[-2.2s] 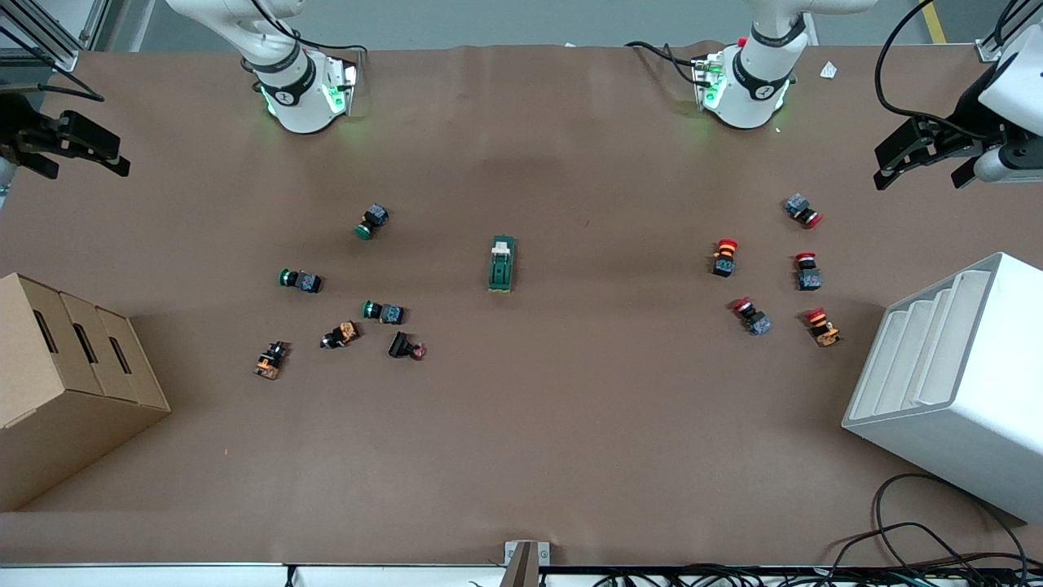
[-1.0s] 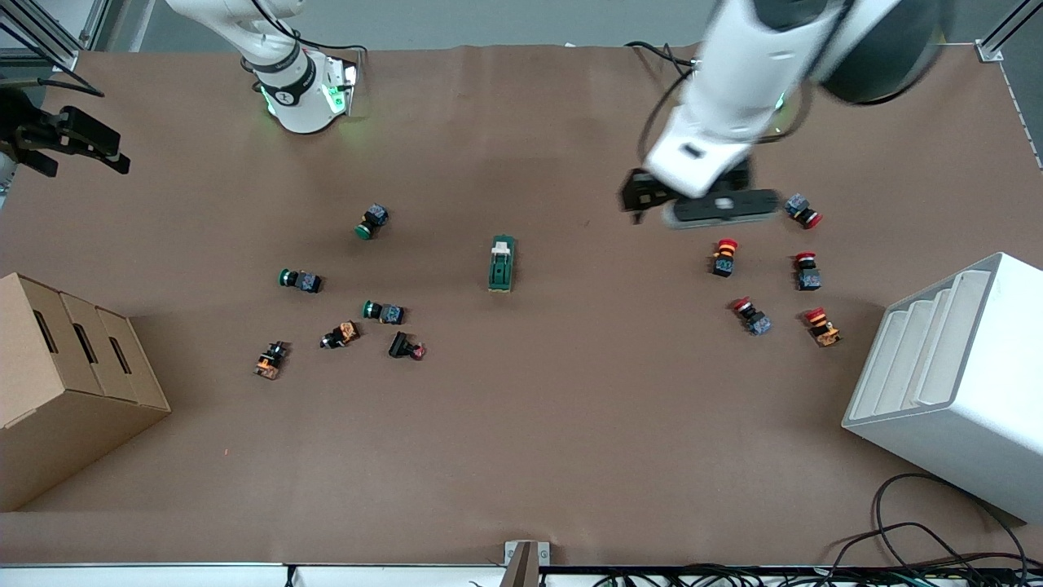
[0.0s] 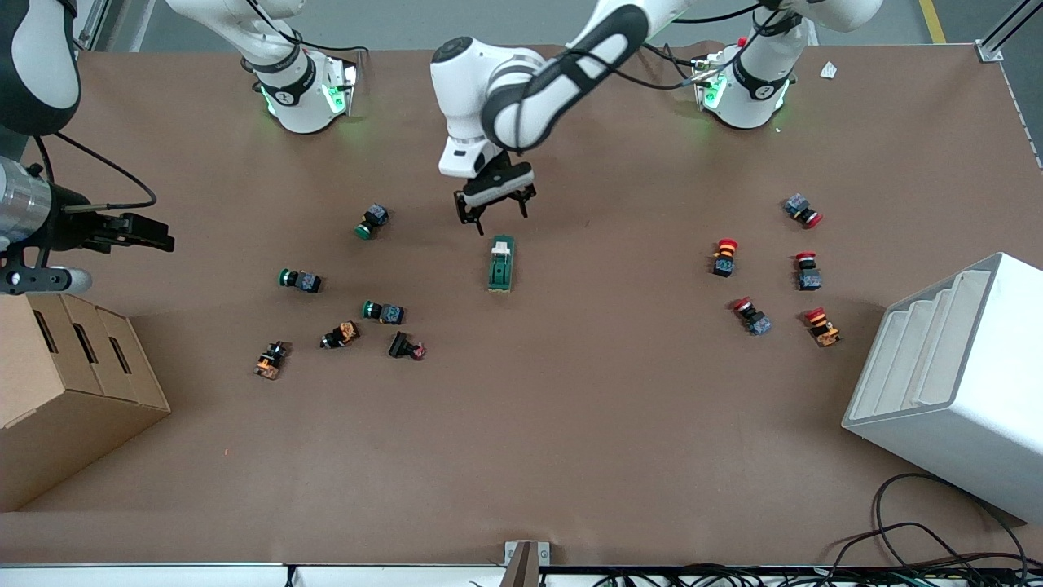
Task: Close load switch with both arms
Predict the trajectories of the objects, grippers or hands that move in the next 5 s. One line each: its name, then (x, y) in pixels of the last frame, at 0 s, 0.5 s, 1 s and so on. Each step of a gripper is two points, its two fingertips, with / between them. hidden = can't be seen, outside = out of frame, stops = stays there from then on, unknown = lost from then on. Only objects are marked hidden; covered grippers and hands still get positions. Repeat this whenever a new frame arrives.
robot's left gripper: (482, 233)/(521, 217) (484, 228)/(522, 219) (491, 236)/(529, 231) (485, 239)/(524, 238) stops
robot's right gripper: (111, 246)/(170, 245) (180, 243)/(235, 255) (279, 259)/(325, 282) (418, 256)/(453, 286) (491, 238)/(523, 264) (497, 233)/(527, 257) (499, 240)/(528, 263) (501, 243)/(530, 266) (502, 256)/(530, 282) (508, 274)/(535, 300) (507, 275)/(535, 301)

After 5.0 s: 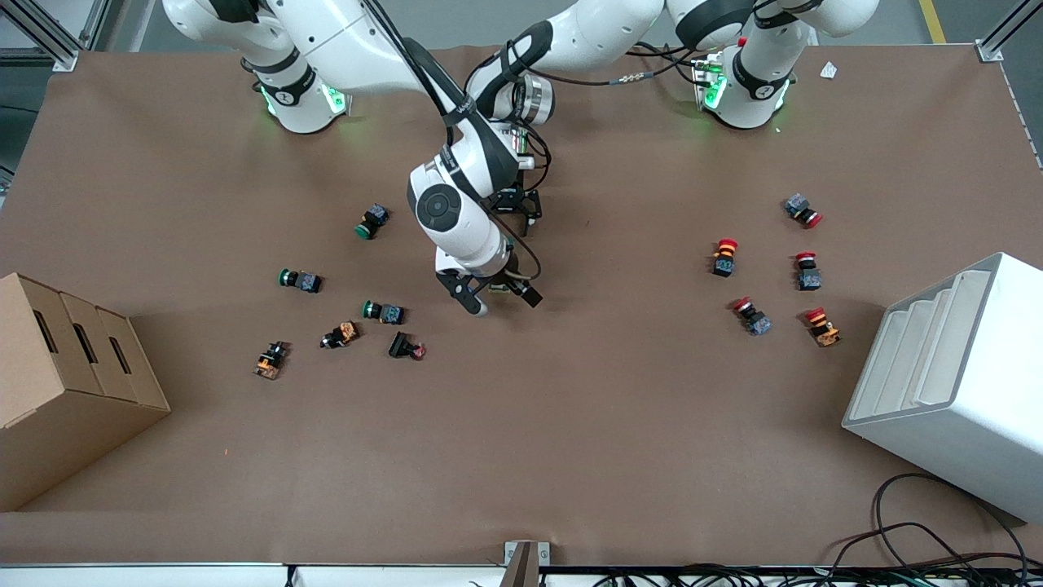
robot's left gripper: (485, 238)/(524, 239) (485, 238)/(524, 239) (485, 238)/(524, 239) (487, 239)/(525, 239) (489, 237)/(527, 229) (472, 221)/(515, 204) (558, 255)/(613, 234) (699, 289)/(762, 271) (806, 273)/(875, 265) (844, 212)/(914, 213) (860, 196)/(930, 198)
robot's right gripper: (507, 275)/(535, 301) (506, 275)/(534, 301) (491, 298)/(520, 325) (441, 309)/(478, 331) (255, 326)/(306, 333) (122, 313)/(182, 311) (89, 305)/(150, 303) (93, 280)/(154, 278) (63, 230)/(127, 227) (60, 202)/(125, 200) (61, 201)/(126, 199)

